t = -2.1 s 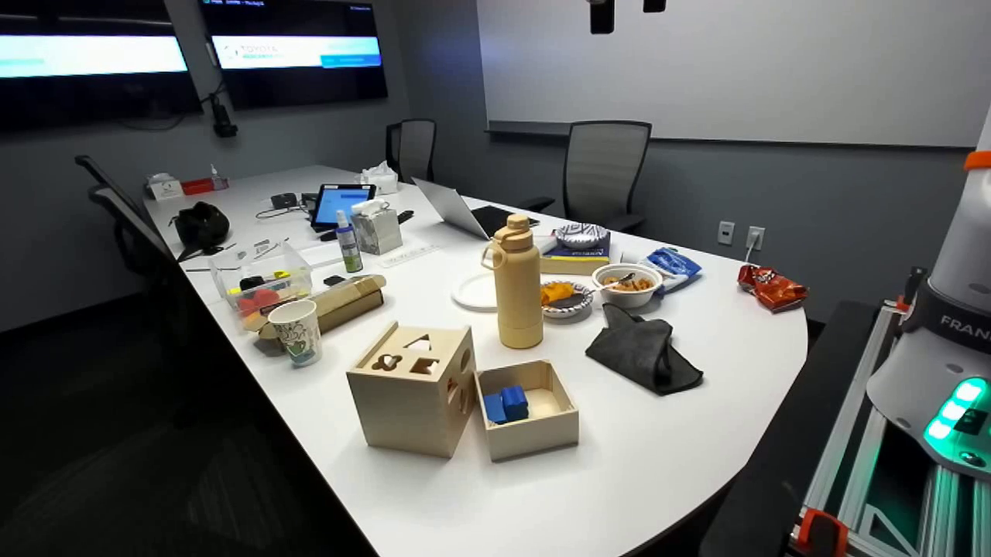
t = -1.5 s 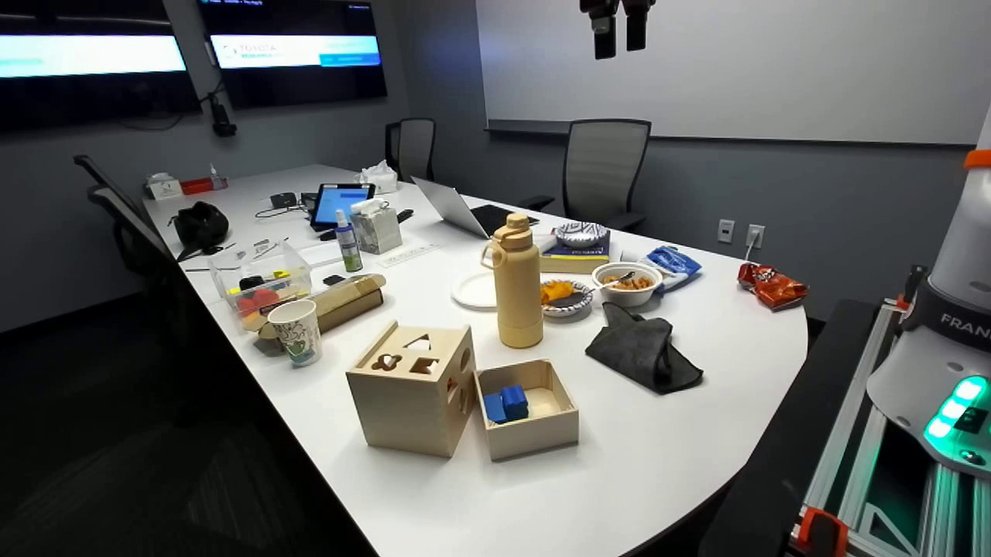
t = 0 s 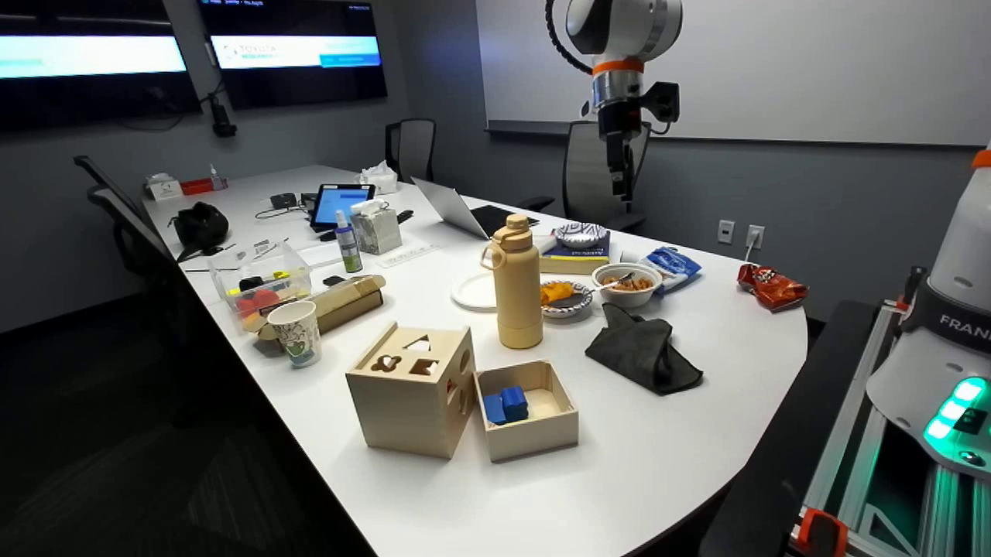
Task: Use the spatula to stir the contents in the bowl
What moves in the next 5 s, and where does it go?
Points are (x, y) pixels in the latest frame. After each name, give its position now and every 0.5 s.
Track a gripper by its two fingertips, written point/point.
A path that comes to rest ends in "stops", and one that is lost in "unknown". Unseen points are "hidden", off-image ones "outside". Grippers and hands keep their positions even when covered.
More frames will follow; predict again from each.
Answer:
metal spatula: (588, 294) (588, 294) (588, 294) (588, 294) (588, 294) (588, 294) (588, 294) (587, 294) (582, 290) (580, 277) (594, 247)
gripper: (628, 203)/(622, 197) (632, 238)/(625, 232) (631, 261)/(623, 255) (635, 283)/(626, 276) (636, 288)/(626, 280) (637, 287)/(626, 274) (633, 292)/(621, 276) (631, 293)/(623, 282) (627, 291)/(626, 291) (627, 282)/(626, 281) (638, 237)/(637, 237)

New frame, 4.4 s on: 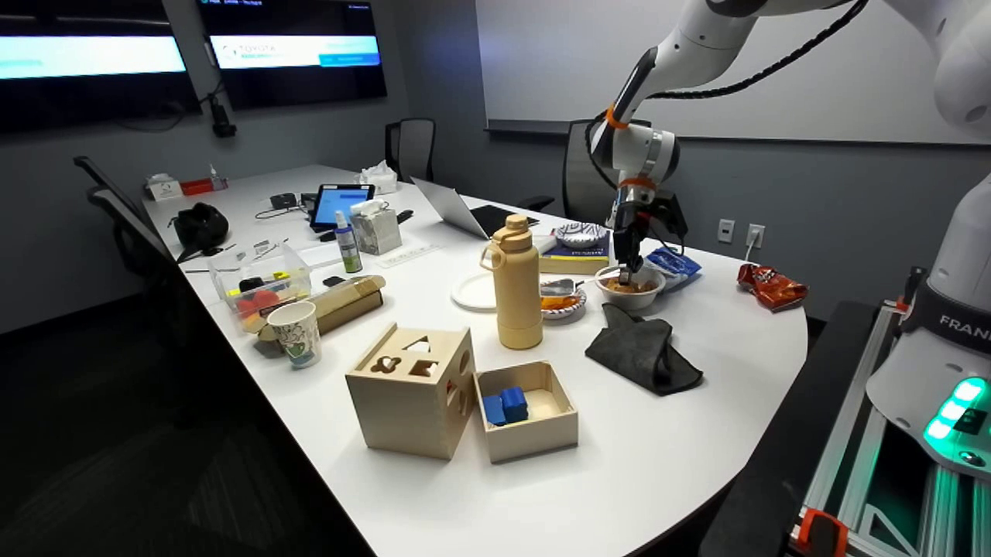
metal spatula: (578, 283) (592, 253) (629, 224) (649, 225) (657, 235) (662, 248) (657, 256) (648, 258) stops
gripper: (627, 286)/(627, 285) (632, 249)/(631, 248) (691, 186)/(690, 186) (694, 190)/(693, 190) (690, 209)/(688, 209) (694, 217)/(693, 218) (687, 228)/(686, 228) (678, 228)/(677, 229) (675, 227)/(674, 227) (680, 228)/(679, 229) (683, 222)/(682, 222)

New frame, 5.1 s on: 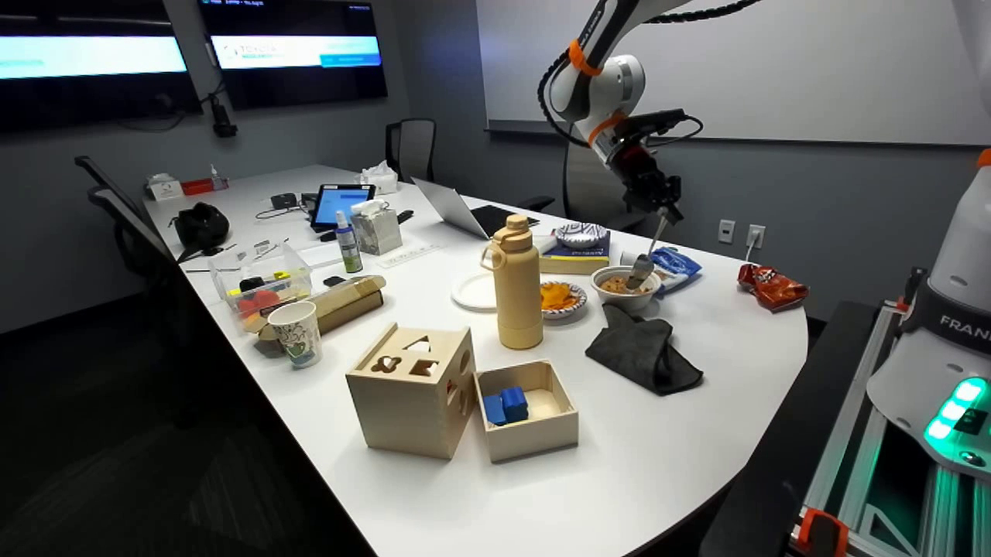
metal spatula: (647, 258) (635, 258) (632, 254) (638, 255) (645, 257) (653, 257) (669, 251) (679, 253) (672, 258) stops
white bowl of snacks: (626, 289) (626, 289) (629, 288) (640, 291) (651, 293) (660, 296) (660, 296) (659, 296) (656, 297) (645, 296) (643, 294)
gripper: (681, 222)/(680, 222) (667, 227)/(666, 228) (662, 227)/(660, 227) (678, 223)/(677, 224) (688, 220)/(687, 221) (679, 217)/(678, 217) (690, 209)/(689, 210) (705, 210)/(704, 211) (698, 217)/(697, 218) stops

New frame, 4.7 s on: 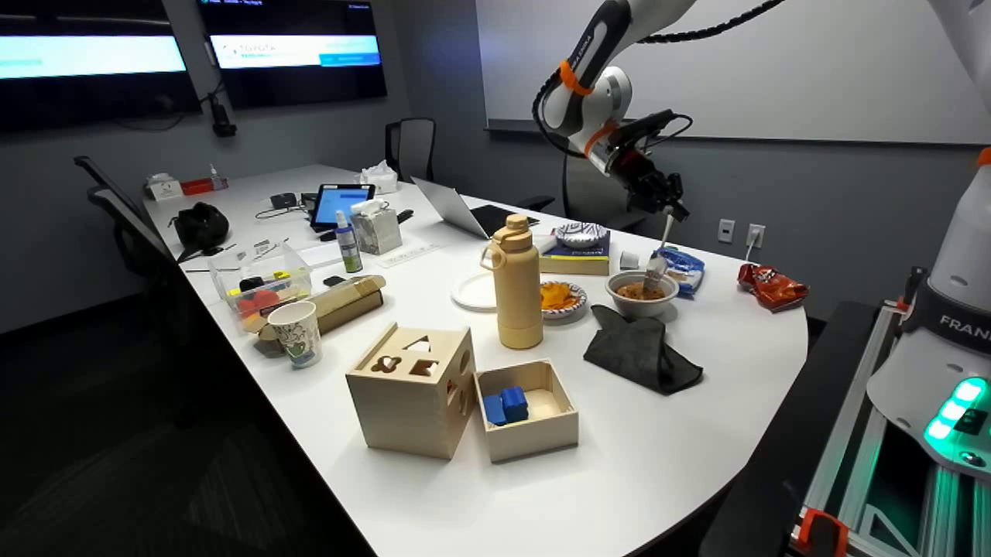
metal spatula: (660, 260) (670, 257) (671, 258) (653, 260) (656, 256) (652, 249) (634, 233) (616, 218) (594, 242) (577, 264) (579, 266)
gripper: (687, 218)/(686, 218) (695, 213)/(694, 214) (694, 216)/(693, 216) (680, 221)/(679, 222) (675, 219)/(674, 220) (686, 218)/(685, 218) (676, 216)/(675, 217) (657, 186)/(656, 186) (632, 211)/(631, 211) (626, 242)/(625, 241) (630, 243)/(629, 242)

